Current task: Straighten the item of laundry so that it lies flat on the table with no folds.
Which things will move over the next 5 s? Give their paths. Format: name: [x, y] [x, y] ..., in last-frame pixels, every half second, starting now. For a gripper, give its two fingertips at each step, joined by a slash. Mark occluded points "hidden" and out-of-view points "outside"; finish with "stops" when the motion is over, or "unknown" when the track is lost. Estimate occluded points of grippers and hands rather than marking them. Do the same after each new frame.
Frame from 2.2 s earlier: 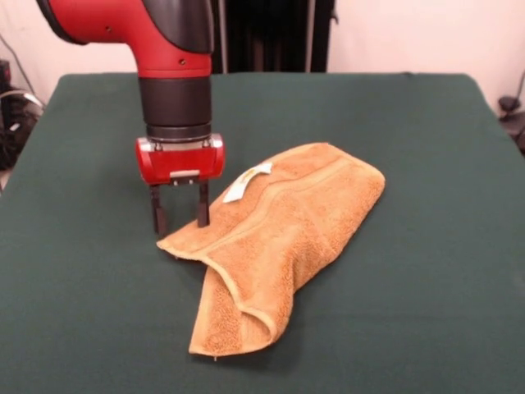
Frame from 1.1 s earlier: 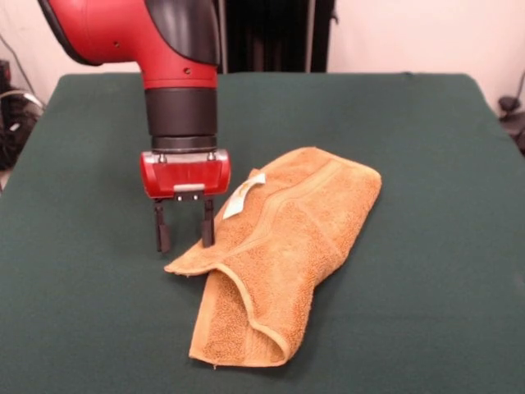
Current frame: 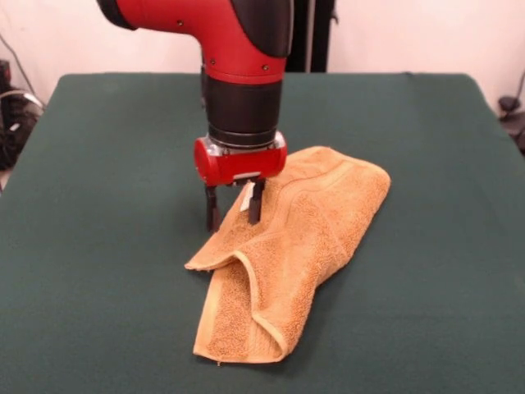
gripper: [255, 224]/[226, 230] [246, 225]/[216, 230] [243, 226]/[213, 231] [242, 222]/[212, 227] [232, 216]/[202, 220] [230, 216]/[201, 220] [222, 219]/[192, 223] [218, 222]/[188, 225] [232, 219]/[201, 223] [275, 192]/[247, 197] [276, 192]/[248, 197]

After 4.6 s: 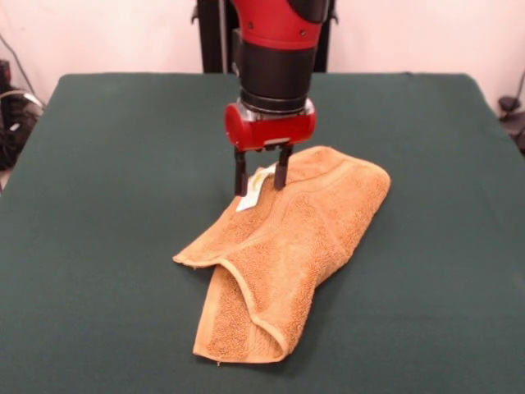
orange towel: [282, 241] [282, 241] [281, 241] [281, 242] [281, 242] [273, 242] [269, 242] stops
gripper: [273, 193]/[245, 198] [276, 192]/[249, 197] [251, 204]/[223, 209] [245, 210]/[217, 214] [246, 210]/[217, 214] [244, 210]/[215, 214] [211, 200]/[182, 201] [186, 196]/[157, 193] [186, 195]/[156, 191] [179, 177]/[148, 173] [190, 177]/[157, 173]

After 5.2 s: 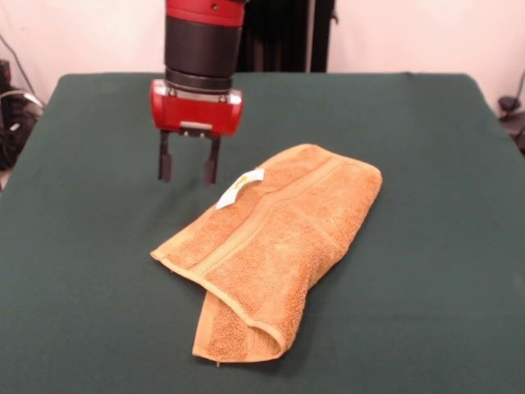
gripper: [210, 185]/[177, 182] [234, 203]/[203, 203] [259, 213]/[229, 214] [290, 217]/[260, 219] [282, 220]/[252, 222] [256, 229]/[225, 231] [240, 237]/[210, 238] [238, 233]/[208, 234] [236, 202]/[205, 202] [238, 192]/[208, 192] [238, 197]/[208, 195]

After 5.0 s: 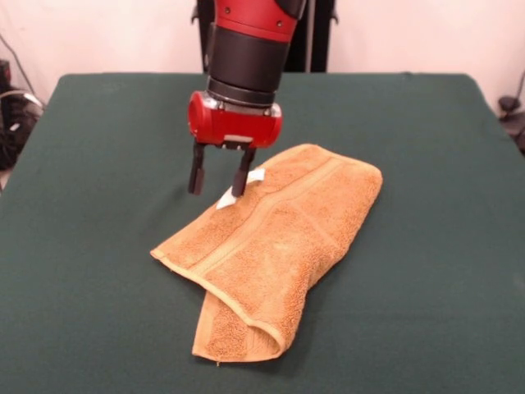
gripper: [238, 197]/[208, 195] [247, 201]/[218, 200] [257, 208]/[228, 207] [256, 210]/[228, 209] [253, 197]/[225, 196] [247, 182]/[220, 180] [249, 188]/[222, 186] [248, 195]/[222, 192] [244, 198]/[217, 195] stops

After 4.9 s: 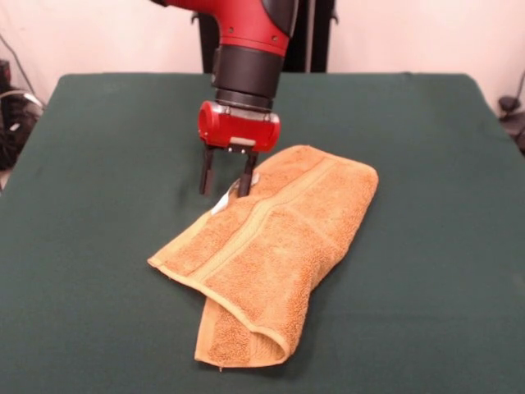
orange towel: [267, 246] [266, 246] [266, 245] [266, 245] [246, 237] [213, 227] [195, 218] [180, 205] [163, 176] [162, 153] [160, 138]
gripper: [244, 198]/[217, 196] [238, 199]/[229, 198] [234, 199]/[234, 199] [233, 199]/[233, 199] [223, 196]/[223, 196] [154, 176]/[154, 176] [143, 165]/[143, 165] [145, 143]/[145, 143] [147, 114]/[147, 114] [154, 94]/[154, 94] [152, 80]/[152, 80]

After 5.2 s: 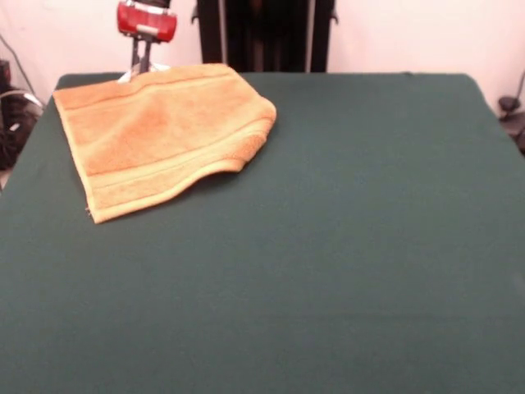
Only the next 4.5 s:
orange towel: [159, 131] [157, 127] [155, 124] [154, 123] [156, 122] [157, 122] [159, 117] [165, 101] [167, 90] [167, 89]
gripper: [143, 75]/[143, 75] [138, 72]/[138, 72] [136, 71]/[136, 71] [140, 73]/[140, 73] [142, 73]/[142, 73] [146, 73]/[146, 73] [152, 57]/[152, 57] [165, 26]/[165, 26] [167, 15]/[167, 15] [165, 12]/[165, 12]

